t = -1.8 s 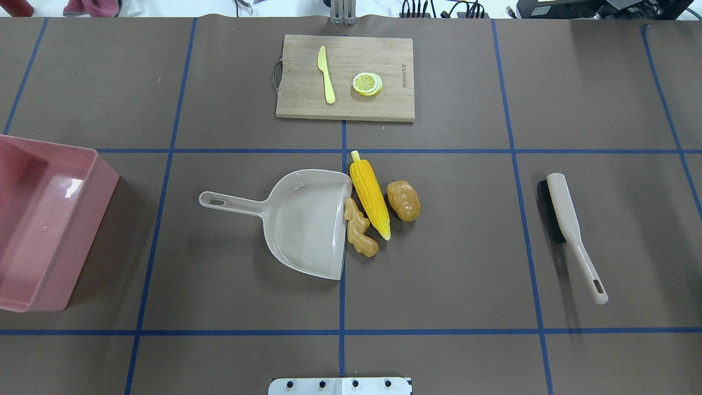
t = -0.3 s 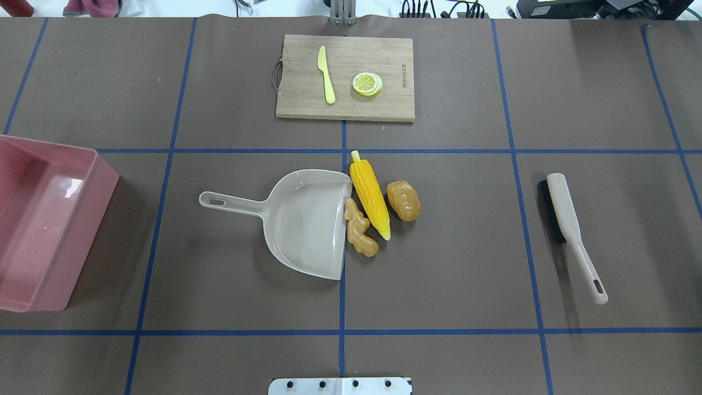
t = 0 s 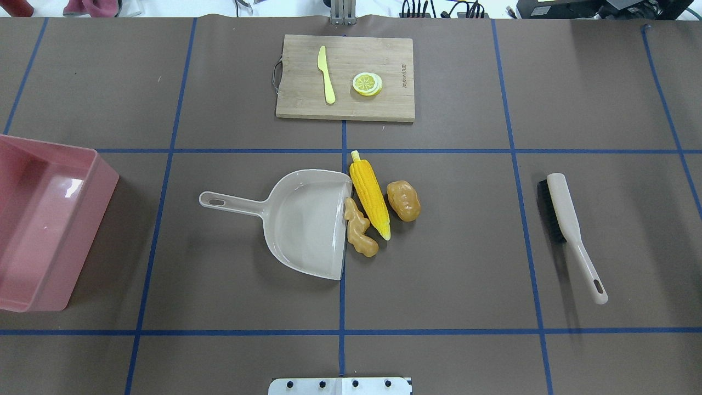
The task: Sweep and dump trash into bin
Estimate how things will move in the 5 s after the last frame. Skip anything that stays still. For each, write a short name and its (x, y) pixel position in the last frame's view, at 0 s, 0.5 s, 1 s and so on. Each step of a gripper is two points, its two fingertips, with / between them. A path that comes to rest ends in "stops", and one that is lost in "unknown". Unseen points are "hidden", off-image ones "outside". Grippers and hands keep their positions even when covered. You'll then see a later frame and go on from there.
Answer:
white hand brush with black bristles: (569, 232) (569, 232) (569, 232) (569, 232) (569, 232) (569, 232) (569, 232) (569, 232) (569, 231) (581, 218) (581, 198)
robot's left gripper: outside outside outside outside outside outside outside outside outside/(0, 156) (82, 149)/(96, 187) (161, 174)/(159, 218)
robot's right gripper: outside outside outside (646, 166)/(692, 169) (581, 231)/(623, 228) (566, 256)/(607, 254) (563, 267)/(604, 264) (561, 276)/(597, 275) (572, 280)/(584, 279) (578, 269)/(590, 268) (591, 248)/(604, 247)

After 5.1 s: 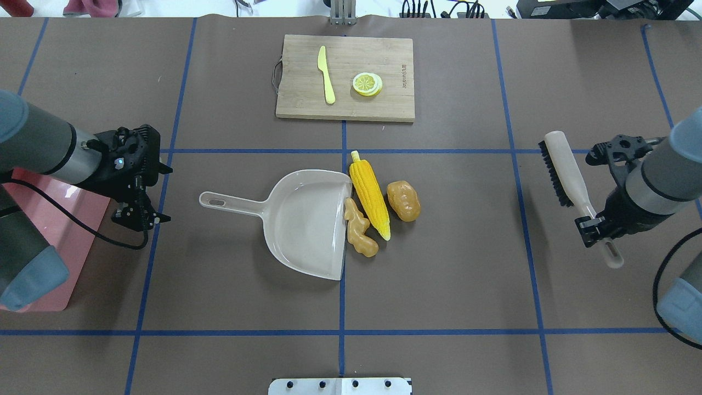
white hand brush with black bristles: (578, 193) (533, 206) (492, 213) (453, 220) (414, 229) (375, 232) (340, 229) (323, 236) (348, 222) (391, 200) (430, 179)
white dustpan: (290, 222) (290, 222) (290, 222) (290, 222) (290, 222) (283, 219) (266, 214) (265, 212) (264, 210) stops
yellow corn cob: (370, 195) (370, 195) (370, 195) (370, 195) (361, 195) (336, 191) (303, 181) (298, 178) (297, 176) stops
brown potato: (404, 201) (404, 201) (404, 201) (403, 201) (386, 209) (350, 220) (311, 217) (290, 214) (284, 211) stops
tan ginger root: (360, 229) (360, 229) (360, 229) (360, 229) (346, 239) (321, 250) (305, 248) (303, 246) (305, 243) (308, 238) (312, 234)
robot's left gripper: (171, 174)/(168, 218) (206, 177)/(202, 219) (211, 180)/(207, 220) (211, 180)/(207, 220) (211, 180)/(207, 220) (210, 182)/(206, 221) (212, 179)/(209, 219) (210, 183)/(207, 220) (204, 192)/(202, 222) (204, 201)/(203, 215) (204, 201)/(203, 215)
robot's right gripper: (584, 244)/(597, 241) (544, 253)/(557, 249) (503, 258)/(516, 254) (461, 260)/(474, 257) (418, 277)/(430, 275) (374, 278)/(386, 276) (329, 275)/(341, 274) (309, 282)/(322, 281) (303, 283)/(317, 284) (369, 249)/(384, 249) (437, 229)/(450, 226)

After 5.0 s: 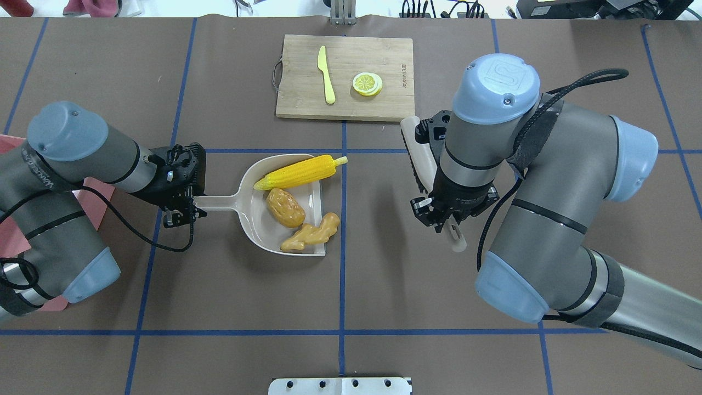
white hand brush with black bristles: (431, 179) (418, 186) (404, 193) (400, 175) (460, 146) (515, 137) (565, 140) (614, 143) (632, 173) (634, 205) (635, 211)
white dustpan: (264, 204) (265, 205) (267, 205) (268, 204) (273, 198) (219, 185) (128, 168) (37, 150) (7, 183) (4, 225) hidden
yellow corn cob: (299, 172) (301, 172) (302, 172) (303, 172) (310, 164) (249, 148) (146, 125) (43, 103) hidden hidden hidden
brown potato: (285, 207) (286, 208) (287, 210) (289, 208) (295, 203) (235, 194) (134, 182) (34, 170) hidden hidden hidden
tan ginger root: (311, 234) (313, 234) (315, 234) (317, 232) (325, 227) (269, 209) (174, 184) (79, 158) (30, 180) (7, 213) hidden
robot's left gripper: (204, 201)/(203, 215) (202, 202)/(201, 217) (205, 203)/(204, 218) (206, 203)/(205, 217) (209, 201)/(208, 216) (201, 187)/(201, 203) (95, 168)/(96, 184) outside outside outside outside
robot's right gripper: (434, 231)/(447, 228) (447, 224)/(460, 220) (414, 235)/(426, 231) (407, 217)/(419, 213) (463, 193)/(475, 189) (545, 175)/(558, 173) (622, 181)/(635, 179) (629, 190)/(641, 190) (639, 221)/(651, 220) (644, 256)/(656, 255) (648, 264)/(659, 262)

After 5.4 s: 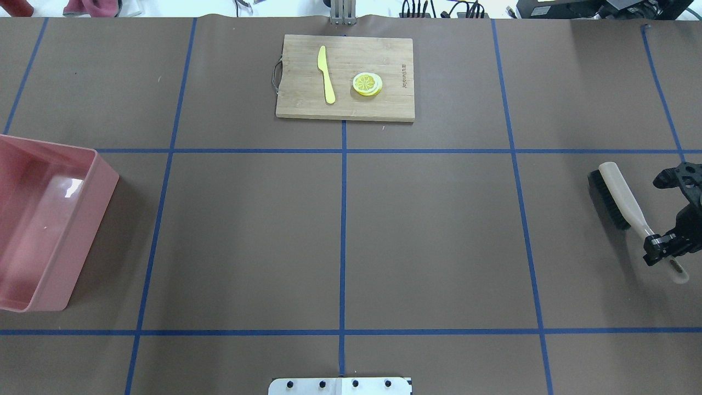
white dustpan: hidden hidden hidden hidden (13, 205) (71, 222) (175, 210) (244, 210) (259, 216) (262, 221) (266, 226)
robot's left gripper: outside outside outside outside outside outside (115, 199)/(111, 215) (187, 200)/(184, 215) (204, 211)/(202, 226) (206, 216)/(203, 231) (209, 208)/(204, 237)
robot's right gripper: (645, 263)/(656, 261) (638, 268)/(657, 265) (626, 265)/(661, 258) (629, 196)/(670, 190) outside outside outside outside stops

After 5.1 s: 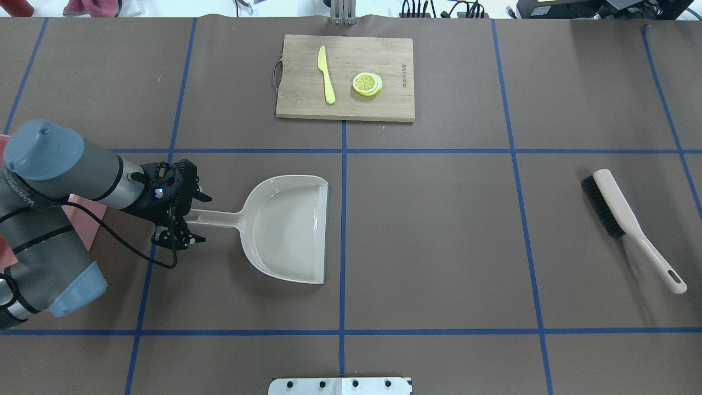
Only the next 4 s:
robot's left gripper: (209, 203)/(203, 238) (180, 173)/(176, 215) (74, 142)/(84, 178) outside outside outside outside outside outside

